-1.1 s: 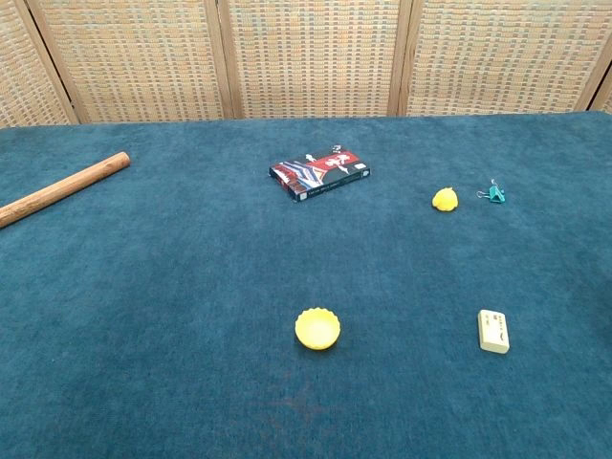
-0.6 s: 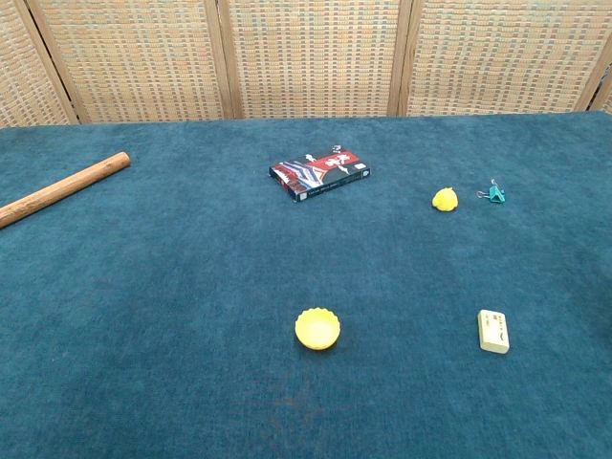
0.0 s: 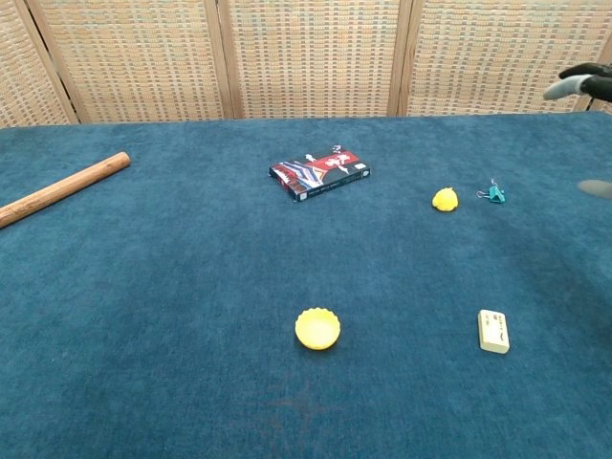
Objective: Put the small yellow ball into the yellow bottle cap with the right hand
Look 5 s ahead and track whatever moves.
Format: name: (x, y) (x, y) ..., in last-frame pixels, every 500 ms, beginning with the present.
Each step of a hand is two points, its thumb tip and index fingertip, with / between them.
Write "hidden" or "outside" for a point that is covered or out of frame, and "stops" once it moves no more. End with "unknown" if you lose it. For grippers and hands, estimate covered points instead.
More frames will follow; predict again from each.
small yellow chick-shaped ball: (445, 200) (445, 200) (445, 200) (445, 200) (445, 200) (444, 200) (442, 200) (429, 195) (397, 222) (354, 275) (331, 298)
right robot hand: (581, 186)/(546, 96) (490, 175)/(464, 123) (444, 192)/(424, 158) (449, 203)/(433, 175) (448, 209)/(435, 184) (448, 210)/(438, 188) (443, 209)/(436, 190) (430, 204)/(421, 184) (401, 235)/(386, 211) (359, 290)/(342, 263) (336, 314)/(318, 286)

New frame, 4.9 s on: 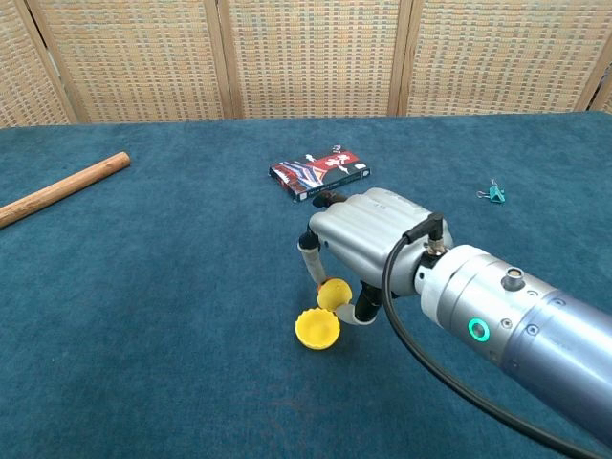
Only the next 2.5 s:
small yellow chick-shaped ball: (334, 295) (318, 310) (318, 313) (321, 321) (318, 325) (318, 325)
right robot hand: (339, 311)/(321, 283) (324, 327)/(305, 297) (323, 330)/(305, 300) (326, 337)/(307, 307) (339, 322)/(309, 282) (450, 225)/(413, 161)

